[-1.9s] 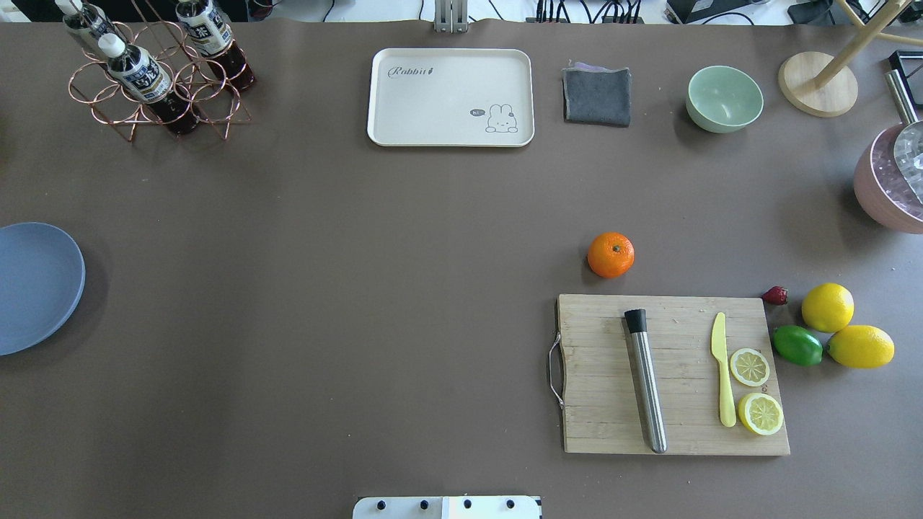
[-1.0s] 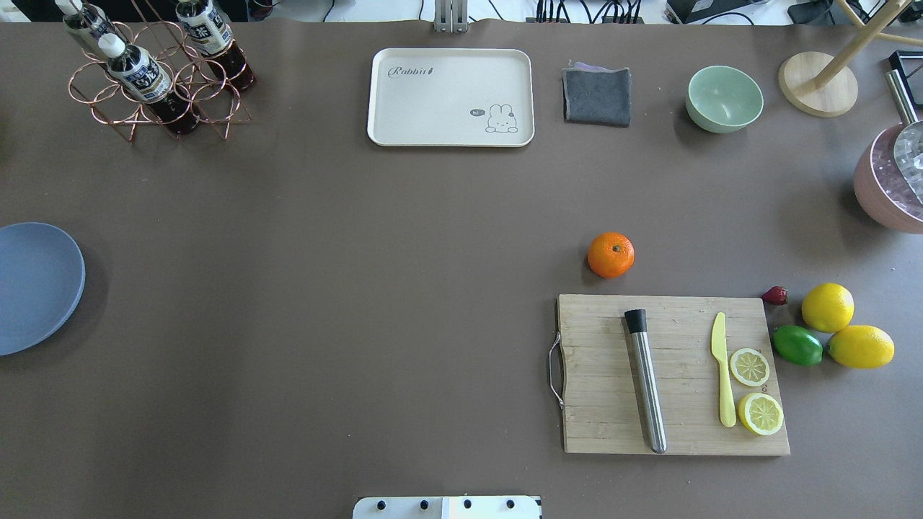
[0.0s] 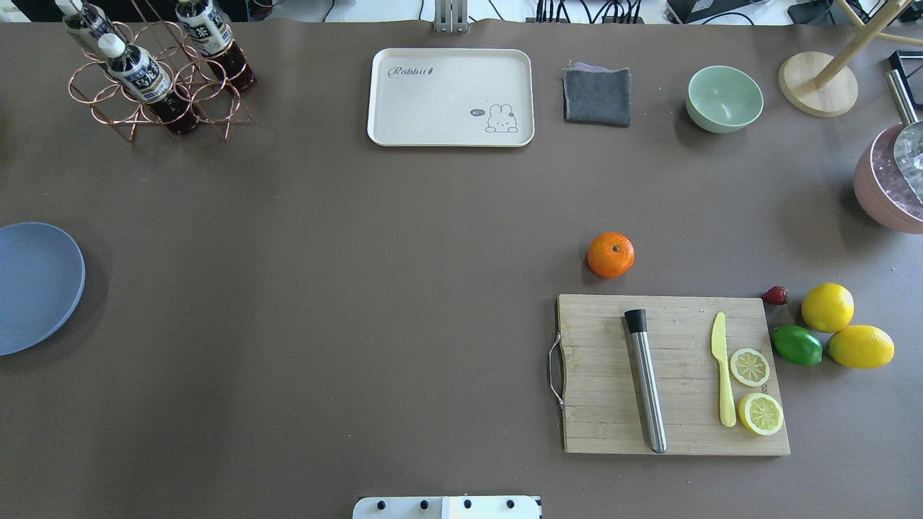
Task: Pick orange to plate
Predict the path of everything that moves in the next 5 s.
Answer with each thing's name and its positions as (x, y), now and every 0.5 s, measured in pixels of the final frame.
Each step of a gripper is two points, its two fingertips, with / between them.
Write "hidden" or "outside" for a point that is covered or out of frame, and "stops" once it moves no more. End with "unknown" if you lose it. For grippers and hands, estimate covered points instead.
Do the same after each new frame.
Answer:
blue plate: (10, 290) (10, 290) (10, 290) (10, 290) (10, 290) (10, 290) (10, 290) (24, 276) (80, 263) (202, 261) (325, 259)
robot's left gripper: outside outside outside outside outside outside outside outside outside/(2, 241) (103, 232)/(105, 231) (292, 266)/(294, 265)
robot's right gripper: outside outside outside outside outside outside outside outside outside outside (792, 230)/(841, 222)

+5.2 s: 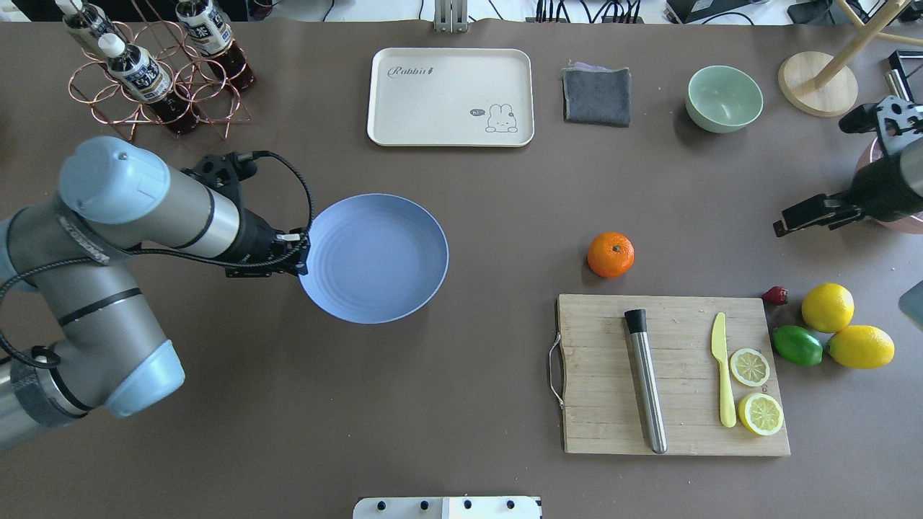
blue plate: (374, 258) (448, 290) (459, 293) stops
orange: (610, 255) (610, 255) (610, 255) (610, 255) (598, 257) (545, 265) (493, 274) (473, 286) (456, 298) stops
robot's left gripper: (337, 281)/(339, 280) (385, 307)/(387, 306) (395, 316)/(403, 313) (382, 319)/(416, 308) (381, 319)/(416, 308) (368, 297)/(404, 285) (268, 242)/(306, 234) (242, 232)/(281, 225) (241, 232)/(280, 225) (221, 216)/(261, 209) (67, 164)/(113, 166)
robot's right gripper: (723, 234)/(773, 228) (612, 251)/(662, 246) (590, 251)/(641, 246) (584, 253)/(633, 247) (585, 252)/(625, 246) (544, 230)/(587, 226) (472, 268)/(516, 266) (437, 290)/(480, 289) (430, 298)/(477, 295) (462, 269)/(518, 269) (657, 200)/(712, 191)

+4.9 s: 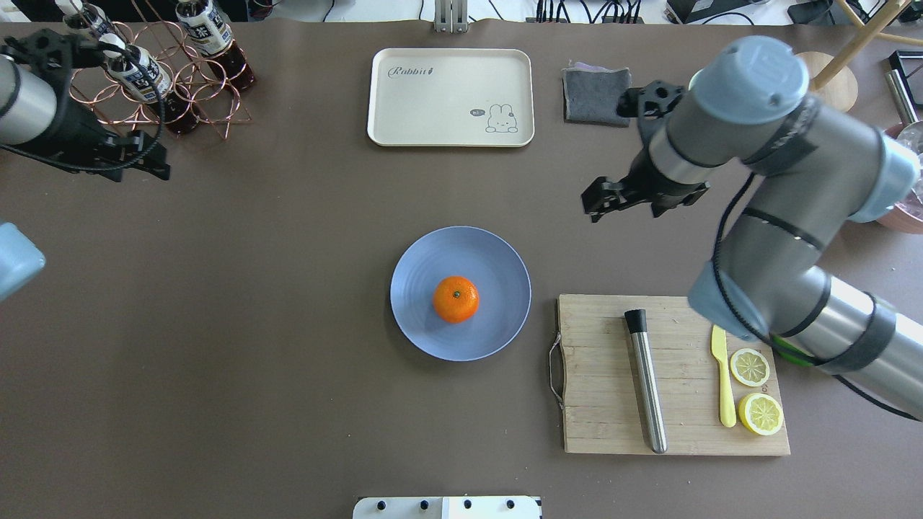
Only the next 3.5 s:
robot's left gripper: (96, 170)/(141, 170) outside outside outside outside outside outside outside
robot's right gripper: (622, 209)/(678, 201) (904, 186)/outside outside outside outside stops

